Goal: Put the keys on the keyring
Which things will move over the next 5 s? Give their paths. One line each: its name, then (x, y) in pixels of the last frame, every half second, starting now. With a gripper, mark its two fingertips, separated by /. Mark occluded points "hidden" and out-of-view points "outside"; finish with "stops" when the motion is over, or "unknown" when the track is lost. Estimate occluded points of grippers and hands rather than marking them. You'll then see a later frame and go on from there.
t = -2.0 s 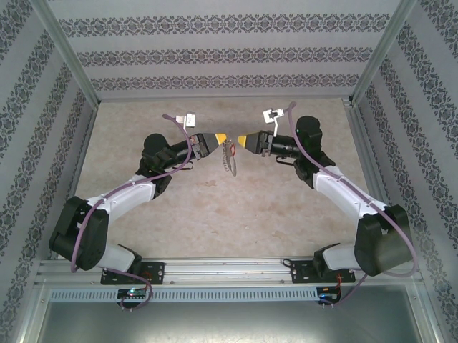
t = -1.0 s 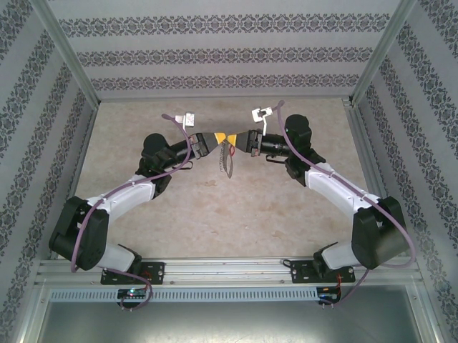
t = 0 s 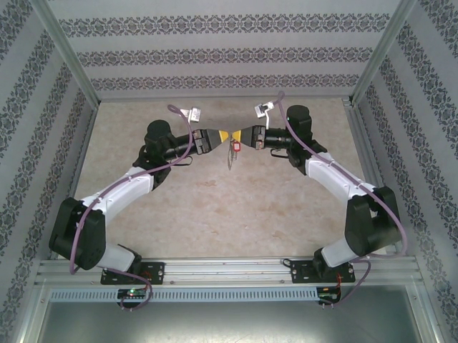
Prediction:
silver keyring: (231, 136) (230, 138) (230, 139) (230, 136) (228, 134) (228, 133) (227, 132) (226, 131) stops
red key tag: (237, 146) (235, 147) (234, 147) (233, 146) (230, 144) (230, 142) (228, 143) (226, 144) (221, 146) (217, 146) (220, 143)
metal key holder plate with rings: (232, 154) (229, 157) (225, 157) (222, 154) (222, 150) (221, 150) (220, 150) (220, 150) (217, 149) (213, 147) (214, 146)
robot's left gripper: (225, 135)/(227, 135) (225, 140)/(227, 140) (228, 138)/(229, 138) (228, 135)/(228, 135) (224, 132)/(224, 132) (223, 130)/(223, 130) (223, 130)/(223, 130) stops
robot's right gripper: (233, 136)/(233, 136) (232, 138)/(232, 138) (230, 139)/(230, 139) (230, 137)/(230, 137) (242, 141)/(245, 139) (231, 146)/(235, 144) (228, 143)/(231, 141) (229, 143)/(229, 143) (220, 147)/(220, 147) (216, 148)/(216, 148) (233, 151)/(235, 149)

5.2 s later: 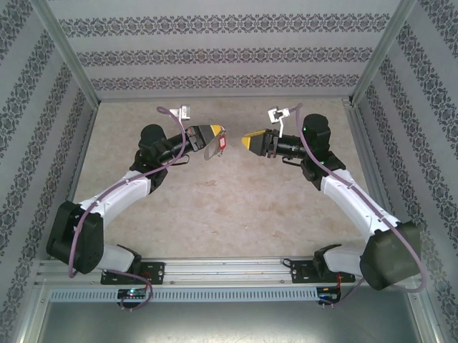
silver keyring: (223, 129) (223, 128) (223, 127) (222, 126) (221, 126) (220, 126) (224, 127) (229, 129) (235, 130) (235, 133) (232, 135)
red key tag: (222, 141) (222, 141) (222, 140) (221, 139) (220, 139) (220, 139) (225, 140) (230, 140) (235, 141) (236, 144) (233, 147)
metal key holder plate with rings: (214, 146) (214, 145) (215, 144) (215, 144) (214, 144) (213, 144) (218, 145) (227, 144) (236, 144) (236, 148) (233, 151)
robot's left gripper: (219, 128)/(220, 128) (219, 127)/(219, 127) (219, 126)/(220, 126) (219, 126)/(219, 126) (218, 126)/(219, 126) (218, 126)/(218, 126) (219, 127)/(219, 127) (218, 128)/(219, 127) (212, 123)/(216, 125) (219, 130)/(222, 132) (223, 132)/(225, 133)
robot's right gripper: (242, 141)/(245, 139) (230, 131)/(232, 130) (226, 128)/(228, 128) (222, 127)/(224, 127) (222, 127)/(222, 126) (220, 127)/(222, 127) (221, 127)/(222, 127) (222, 127)/(222, 127) (238, 128)/(238, 128) (237, 132)/(237, 132) (232, 135)/(232, 135)

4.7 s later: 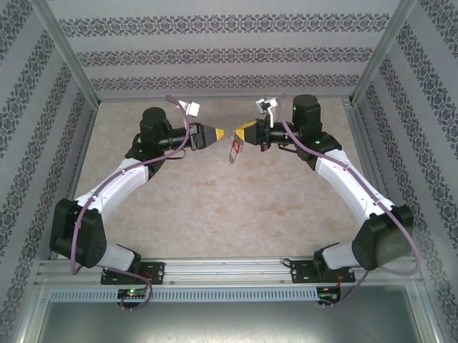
silver keyring: (235, 134) (230, 135) (227, 136) (226, 136) (227, 137) (227, 136) (228, 135) stops
red key tag: (236, 145) (232, 148) (229, 149) (227, 149) (228, 148) (229, 147) (230, 145) (230, 144) (227, 144) (222, 148) (225, 145)
metal key holder plate with rings: (235, 149) (231, 152) (227, 158) (224, 159) (226, 155) (227, 154) (229, 154) (228, 156) (223, 154) stops
robot's right gripper: (237, 132)/(237, 132) (231, 136)/(231, 136) (229, 135)/(229, 135) (228, 136)/(228, 136) (228, 135)/(228, 135) (228, 134)/(228, 134) (241, 136)/(246, 131) (228, 150)/(232, 145) (230, 147)/(230, 147) (225, 153)/(225, 153) (222, 157)/(224, 154)

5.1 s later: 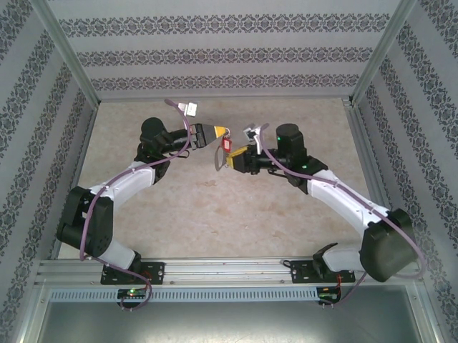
silver keyring: (227, 131) (226, 130) (226, 129) (226, 129) (225, 129) (227, 127) (229, 124) (231, 122) (227, 125) (223, 128) (222, 129)
red key tag: (226, 144) (227, 143) (227, 141) (226, 141) (227, 141) (228, 139) (230, 136) (232, 133) (232, 135) (226, 138) (224, 140)
metal key holder plate with rings: (222, 154) (224, 153) (225, 152) (224, 152) (224, 152) (227, 148) (231, 142) (233, 139) (230, 145) (225, 147) (221, 150)
robot's right gripper: (227, 160)/(230, 157) (243, 139)/(247, 136) (230, 128)/(233, 126) (226, 123)/(228, 122) (224, 125)/(226, 124) (225, 127)/(226, 127) (229, 125)/(229, 125) (233, 117)/(233, 117) (229, 123)/(229, 123) (222, 128)/(222, 128) (222, 126)/(222, 126)

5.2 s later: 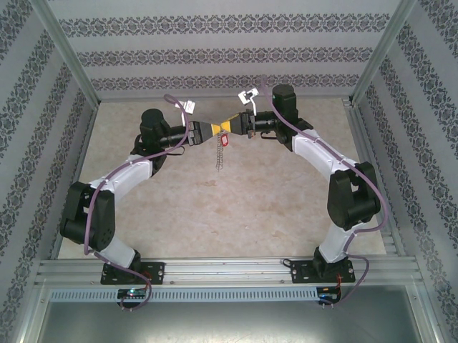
silver keyring: (222, 129) (222, 129) (222, 129) (221, 127) (221, 124) (220, 123) (219, 122) stops
red key tag: (225, 140) (224, 139) (225, 140) (224, 138) (222, 135) (220, 135) (219, 136) (217, 138) (213, 139) (212, 138) (216, 132)
metal key holder plate with rings: (220, 151) (220, 151) (222, 149) (221, 147) (219, 145) (217, 145) (216, 146) (214, 146) (211, 144) stops
robot's left gripper: (218, 129)/(219, 129) (219, 129)/(220, 129) (220, 128)/(220, 128) (219, 125)/(219, 125) (219, 123)/(219, 123) (218, 122)/(218, 122) (217, 121)/(217, 122) (216, 122)/(216, 122) (216, 120)/(216, 120) stops
robot's right gripper: (222, 126)/(222, 126) (222, 126)/(222, 126) (222, 126)/(222, 126) (242, 125)/(246, 121) (230, 135)/(233, 130) (221, 134)/(224, 129) (221, 135)/(221, 134) (222, 137)/(222, 137) (217, 139)/(217, 139) (213, 139)/(213, 139) (225, 140)/(228, 137)

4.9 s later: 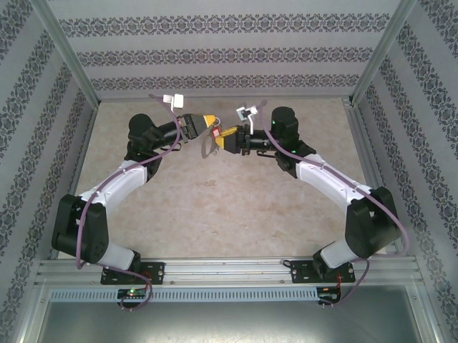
silver keyring: (217, 121) (216, 121) (215, 121) (215, 121) (215, 121) (222, 114) (232, 109) (227, 120) (224, 126) stops
red key tag: (216, 132) (216, 134) (217, 133) (216, 133) (215, 133) (224, 127) (235, 121) (229, 130) (226, 136) stops
metal key holder plate with rings: (210, 142) (210, 140) (215, 144) (213, 142) (211, 142) (224, 137) (236, 132) (222, 142) (219, 148) (221, 149) (219, 144)
robot's left gripper: (214, 118)/(214, 118) (213, 118)/(213, 118) (213, 118)/(213, 118) (213, 118)/(213, 118) (212, 117)/(212, 118) (210, 116)/(211, 117) (211, 121)/(213, 122) (214, 127)/(216, 128) (217, 127)/(218, 127) (217, 126)/(219, 126) (221, 128)/(222, 128)
robot's right gripper: (217, 140)/(218, 137) (230, 128)/(233, 125) (222, 117)/(225, 116) (216, 118)/(218, 118) (215, 119)/(215, 119) (224, 117)/(224, 117) (232, 106)/(232, 106) (227, 122)/(227, 122) (225, 124)/(225, 124) stops

